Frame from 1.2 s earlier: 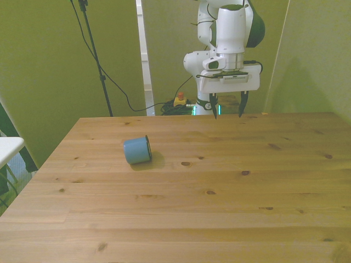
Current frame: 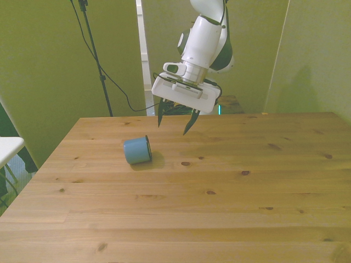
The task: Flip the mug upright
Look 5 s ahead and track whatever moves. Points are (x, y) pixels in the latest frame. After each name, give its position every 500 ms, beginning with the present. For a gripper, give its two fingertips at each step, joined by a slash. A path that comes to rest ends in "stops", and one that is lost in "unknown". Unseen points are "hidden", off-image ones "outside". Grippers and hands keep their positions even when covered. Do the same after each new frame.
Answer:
blue enamel mug: (138, 150) (138, 150) (138, 150) (138, 150) (138, 150) (138, 150) (138, 151) (139, 151) (140, 152) (172, 150) (217, 162)
gripper: (160, 125)/(183, 133) (147, 124)/(167, 136) (138, 129)/(158, 144) (131, 132)/(150, 148) (126, 134)/(143, 151) (126, 135)/(143, 152) (129, 137)/(142, 150) (135, 141)/(139, 145) (140, 139)/(140, 139) (163, 138)/(163, 138) (206, 158)/(206, 158)

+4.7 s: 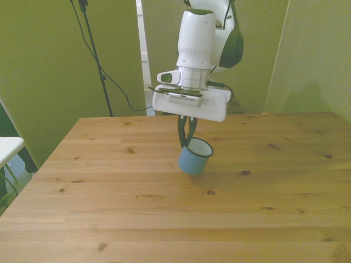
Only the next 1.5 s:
blue enamel mug: (195, 156) (232, 166) (257, 174) (265, 179)
gripper: (184, 146)/(184, 146) (220, 161)/(220, 161) (243, 167)/(243, 167) (249, 171)/(249, 171)

